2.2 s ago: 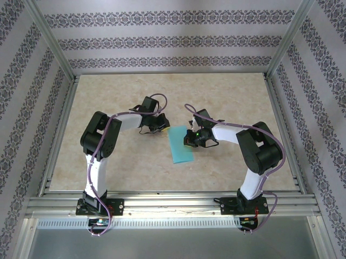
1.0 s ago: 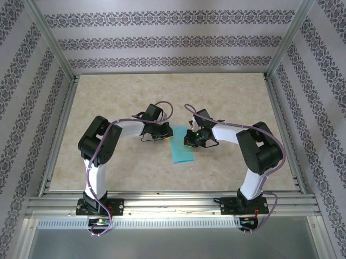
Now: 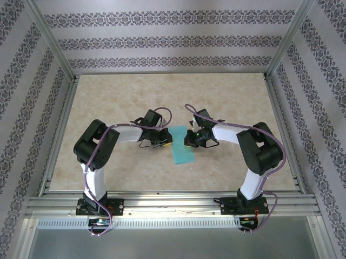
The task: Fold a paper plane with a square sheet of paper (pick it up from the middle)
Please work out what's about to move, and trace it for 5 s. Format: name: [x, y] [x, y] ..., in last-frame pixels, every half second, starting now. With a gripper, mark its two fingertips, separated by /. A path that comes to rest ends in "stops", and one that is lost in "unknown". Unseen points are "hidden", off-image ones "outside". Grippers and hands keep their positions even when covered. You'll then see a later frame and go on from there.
robot's left gripper: [171, 143]/[172, 142] [171, 142]/[173, 142] [173, 149]/[174, 149] [173, 151]/[174, 151] [175, 158]/[175, 158] [179, 156]/[179, 156] [176, 162]/[177, 161] [173, 147]/[175, 146] [173, 132]/[175, 132] [175, 133]/[177, 132] [173, 135]/[175, 135]
robot's right gripper: [186, 145]/[186, 145] [186, 145]/[186, 145] [186, 145]/[186, 145] [186, 145]/[186, 145] [186, 145]/[186, 145] [186, 145]/[186, 145] [187, 145]/[187, 145] [187, 145]/[187, 145] [196, 149]/[198, 150] [194, 151]/[196, 152] [190, 154]/[195, 157]

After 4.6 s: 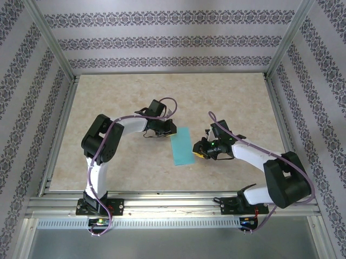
turquoise paper sheet: [182, 146] [182, 147] [182, 147] [182, 147] [183, 144] [185, 141] [184, 140] [184, 139] stops
robot's left gripper: [174, 133]/[176, 133] [173, 135]/[175, 135] [173, 135]/[175, 135] [173, 135]/[175, 135] [176, 132]/[178, 131] [179, 129]/[180, 129] [175, 117]/[183, 117] [156, 116]/[171, 121] [183, 145]/[191, 152] [191, 155]/[196, 165] [189, 150]/[194, 160]
robot's right gripper: [193, 151]/[195, 153] [190, 154]/[195, 157] [190, 155]/[195, 159] [190, 155]/[195, 159] [186, 146]/[189, 149] [189, 142]/[191, 145] [189, 142]/[190, 143] stops

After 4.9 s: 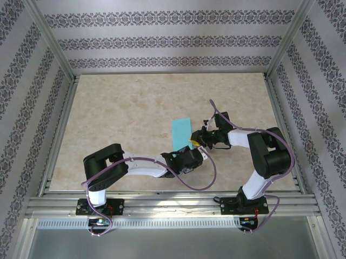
robot's left gripper: [189, 150]/[194, 160] [181, 153]/[186, 165] [191, 148]/[196, 159] [190, 147]/[194, 154] [189, 147]/[191, 150] [190, 147]/[190, 147] [186, 143]/[186, 143] [185, 145]/[185, 145] [185, 145]/[185, 145] [184, 145]/[185, 145] [181, 146]/[182, 146]
robot's right gripper: [189, 140]/[190, 141] [189, 139]/[190, 141] [188, 139]/[189, 141] [188, 139]/[189, 141] [188, 139]/[189, 140] [189, 136]/[191, 138] [199, 136]/[201, 138] [190, 149]/[191, 149] [188, 157]/[188, 157] [187, 157]/[187, 157] [192, 158]/[192, 158]

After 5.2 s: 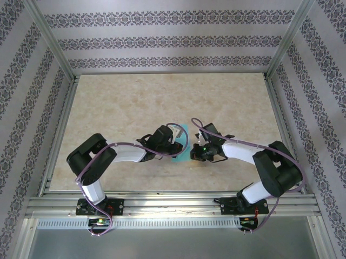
robot's left gripper: [181, 147]/[181, 147] [182, 146]/[182, 146] [183, 146]/[183, 146] [178, 142]/[178, 142] [176, 142]/[177, 143] stops
robot's right gripper: [191, 157]/[192, 157] [187, 153]/[187, 153] [184, 152]/[185, 152] [186, 153]/[186, 153] [187, 154]/[187, 154] [188, 154]/[188, 154] [189, 155]/[189, 155] [187, 153]/[187, 153] [183, 151]/[183, 152] stops

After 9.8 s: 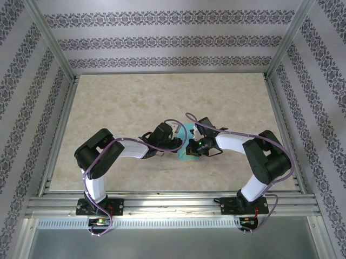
robot's right gripper: [187, 154]/[187, 154] [187, 154]/[187, 154] [187, 154]/[187, 154] [187, 154]/[187, 154] [187, 154]/[187, 154] [187, 144]/[187, 144] [183, 144]/[183, 144] [184, 146]/[184, 146] [190, 144]/[190, 144] [192, 140]/[192, 140] [194, 141]/[194, 141]

